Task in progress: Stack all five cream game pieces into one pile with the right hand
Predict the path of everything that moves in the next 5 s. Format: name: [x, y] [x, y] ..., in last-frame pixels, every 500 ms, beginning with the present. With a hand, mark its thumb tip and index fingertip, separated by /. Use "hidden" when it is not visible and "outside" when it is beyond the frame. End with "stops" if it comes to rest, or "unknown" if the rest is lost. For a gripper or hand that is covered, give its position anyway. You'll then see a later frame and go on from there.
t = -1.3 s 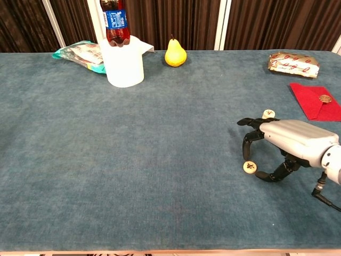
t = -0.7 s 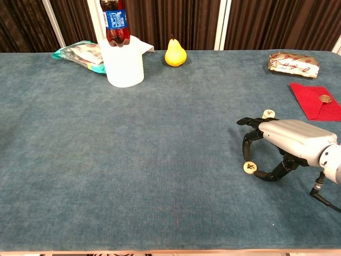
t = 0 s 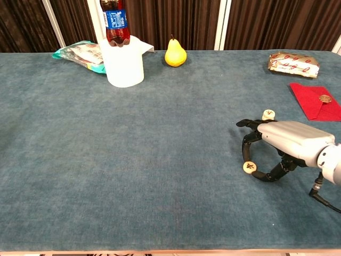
round cream game piece: [250, 167] [250, 167] [255, 136] [272, 102] [273, 101] [273, 107] [272, 109] stops
right robot hand: [253, 173]/[247, 162] [253, 172]/[248, 161] [258, 142]/[253, 129] [273, 107]/[270, 97] [274, 105]/[272, 96] [274, 110]/[272, 102] [273, 111]/[271, 103] [273, 113]/[271, 105] [273, 113]/[271, 105] [273, 111]/[270, 104] [275, 104]/[269, 92]

